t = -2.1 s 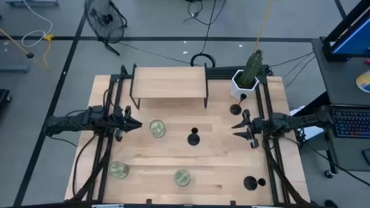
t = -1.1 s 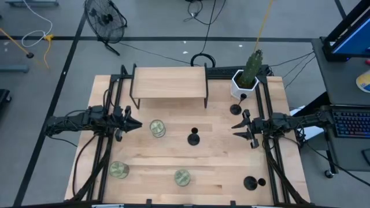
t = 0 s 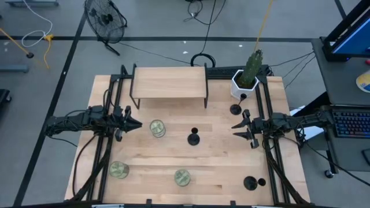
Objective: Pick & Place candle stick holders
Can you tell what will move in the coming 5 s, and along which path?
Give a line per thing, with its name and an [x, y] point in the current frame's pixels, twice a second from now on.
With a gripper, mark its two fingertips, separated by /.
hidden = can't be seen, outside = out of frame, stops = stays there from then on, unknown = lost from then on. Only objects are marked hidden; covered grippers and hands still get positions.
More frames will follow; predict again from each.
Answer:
robot's left gripper: [142, 125]/[142, 126] [142, 125]/[142, 126] [143, 117]/[143, 119] [140, 109]/[140, 111] [138, 112]/[138, 113] [147, 126]/[148, 127] [159, 142]/[159, 143] [155, 149]/[156, 150] [141, 156]/[142, 157] [119, 156]/[121, 158] [115, 154]/[116, 156]

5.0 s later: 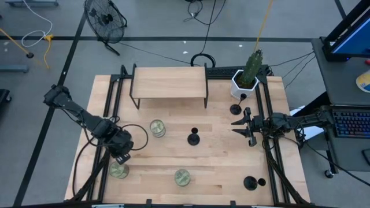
robot's left gripper: [115, 154]/[116, 156] [112, 152]/[114, 155] [108, 151]/[114, 159] [110, 154]/[116, 162] [110, 154]/[114, 162] [110, 157]/[115, 165] [110, 157]/[114, 166] [109, 157]/[113, 165] [111, 158]/[116, 166] [110, 160]/[114, 167] [113, 162]/[114, 164]

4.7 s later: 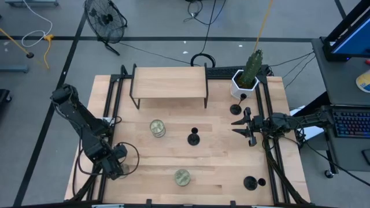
green glass candle jar: [120, 170] [121, 169] [122, 168] [132, 161] [147, 142] [153, 113] [150, 88] [145, 72] stops
robot's left gripper: [112, 161]/[114, 166] [113, 163]/[113, 163] [115, 161]/[115, 161] [126, 156]/[127, 156] [142, 136]/[142, 136] [144, 104]/[144, 104] [144, 82]/[144, 82] [137, 68]/[137, 68] [136, 67]/[136, 67] stops

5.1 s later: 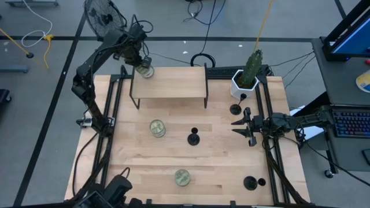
robot's left gripper: [137, 66]/[137, 66] [136, 67]/[136, 67] [135, 68]/[135, 68] [134, 68]/[135, 68] [135, 68]/[136, 68] [134, 65]/[135, 65] [134, 69]/[135, 69] [133, 92]/[134, 93] [141, 119]/[142, 119] [144, 128]/[145, 129] [144, 119]/[151, 125]

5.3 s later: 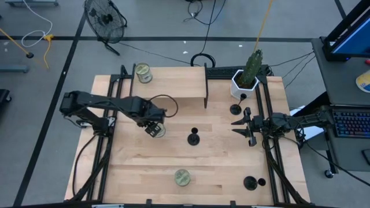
green glass candle jar: [157, 128] [157, 128] [157, 128] [157, 128] [157, 128] [158, 129] [159, 129] [160, 128] [162, 112] [164, 97] [166, 82]
robot's left gripper: [142, 121]/[149, 128] [146, 119]/[153, 125] [147, 121]/[153, 127] [146, 121]/[153, 126] [147, 124]/[153, 129] [153, 125]/[155, 127] [154, 124]/[154, 124] [154, 122]/[154, 122] [154, 122]/[154, 122] [152, 96]/[152, 96] [158, 77]/[158, 77]

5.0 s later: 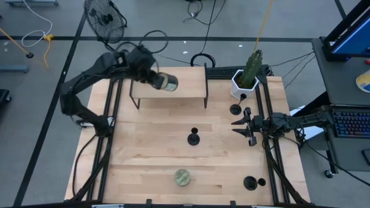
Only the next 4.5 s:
green glass candle jar: [166, 82] [164, 74] [160, 71] [159, 72] stops
robot's left gripper: [158, 77]/[158, 77] [157, 68]/[157, 68] [154, 66]/[154, 66] [153, 67]/[153, 67] [151, 67]/[151, 67] [151, 67]/[151, 67] [151, 66]/[153, 67] [152, 65]/[154, 66] [153, 63]/[155, 65] [157, 64]/[159, 66]

